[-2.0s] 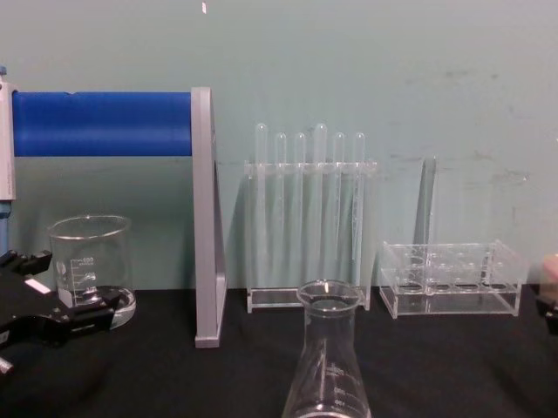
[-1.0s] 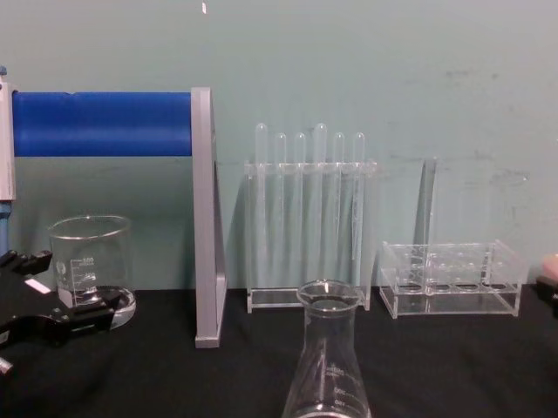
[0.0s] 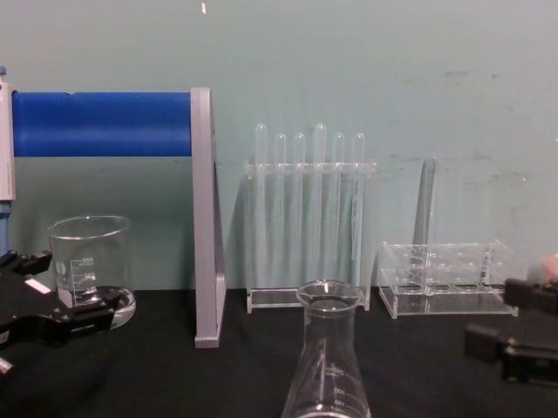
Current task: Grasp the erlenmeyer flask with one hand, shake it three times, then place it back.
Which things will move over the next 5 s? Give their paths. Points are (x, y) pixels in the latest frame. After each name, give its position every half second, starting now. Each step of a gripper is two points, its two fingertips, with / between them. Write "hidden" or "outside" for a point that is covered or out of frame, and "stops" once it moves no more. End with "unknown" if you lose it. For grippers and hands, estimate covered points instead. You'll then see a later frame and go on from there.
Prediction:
glass erlenmeyer flask: (327, 390) (327, 390) (327, 390) (327, 390) (327, 390) (327, 390) (327, 390) (327, 390) (328, 390) (320, 361) (367, 252)
robot's right gripper: (468, 336)/(507, 289) (397, 362)/(432, 314) (339, 357)/(376, 310) (306, 344)/(344, 299) (297, 348)/(336, 301) (297, 348)/(336, 301) (298, 345)/(335, 300) (305, 333)/(326, 309) (307, 332)/(325, 310) (304, 296)/(324, 279) (357, 181)/(386, 175)

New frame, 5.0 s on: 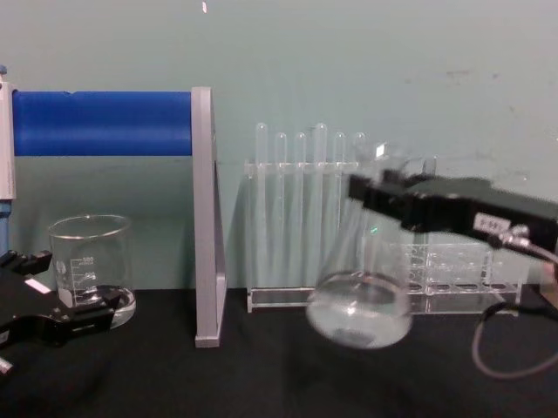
glass erlenmeyer flask: (367, 252) (412, 241) (425, 234) (292, 260) (447, 244) (446, 247) (395, 255) (375, 258) (494, 248) (516, 249) (434, 254)
robot's right gripper: (357, 181)/(386, 175) (447, 167)/(481, 163) (407, 169)/(440, 164) (272, 193)/(305, 184) (434, 180)/(469, 173) (524, 181)/outside (352, 193)/(384, 184) (326, 197)/(358, 188) (512, 184)/(549, 178) (482, 187)/(517, 180) (302, 203)/(334, 192)

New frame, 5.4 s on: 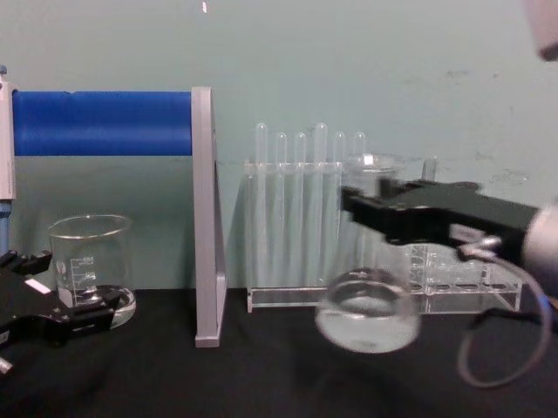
glass erlenmeyer flask: (369, 258) (409, 258) (449, 258) (419, 270) (372, 285) (342, 307) (339, 340) (329, 347) (332, 364) (336, 368) (329, 371)
robot's right gripper: (356, 193)/(387, 184) (539, 186)/outside (480, 191)/(514, 185) (318, 206)/(349, 196) (317, 214)/(346, 203) (321, 239)/(348, 226) (318, 273)/(343, 258) (309, 283)/(332, 266) (315, 300)/(336, 282) (318, 302)/(339, 285) (310, 306)/(331, 289)

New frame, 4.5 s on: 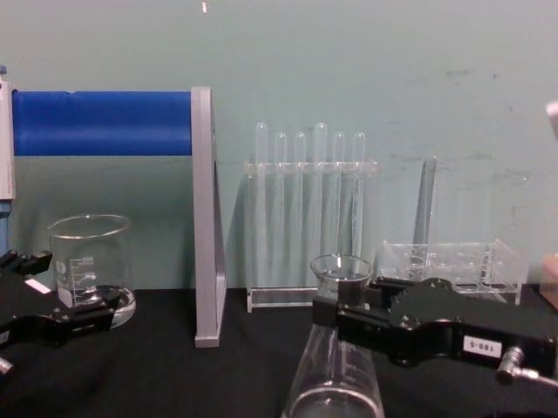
glass erlenmeyer flask: (336, 368) (329, 371) (323, 378) (323, 380) stops
robot's right gripper: (318, 302)/(339, 285) (310, 306)/(331, 289) (303, 314)/(324, 296) (303, 321)/(323, 303) (303, 322)/(324, 304) (304, 323)/(324, 305) (296, 335)/(332, 303) (292, 337)/(337, 297) (294, 340)/(338, 299) (307, 351)/(350, 307) (351, 352)/(393, 308)

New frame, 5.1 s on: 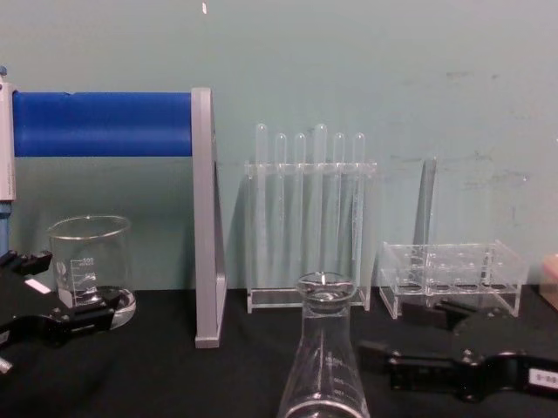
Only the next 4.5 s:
robot's right gripper: (363, 350)/(406, 307) (426, 297)/(480, 274) (453, 267)/(519, 261) (436, 305)/(502, 294) (433, 321)/(498, 310) stops

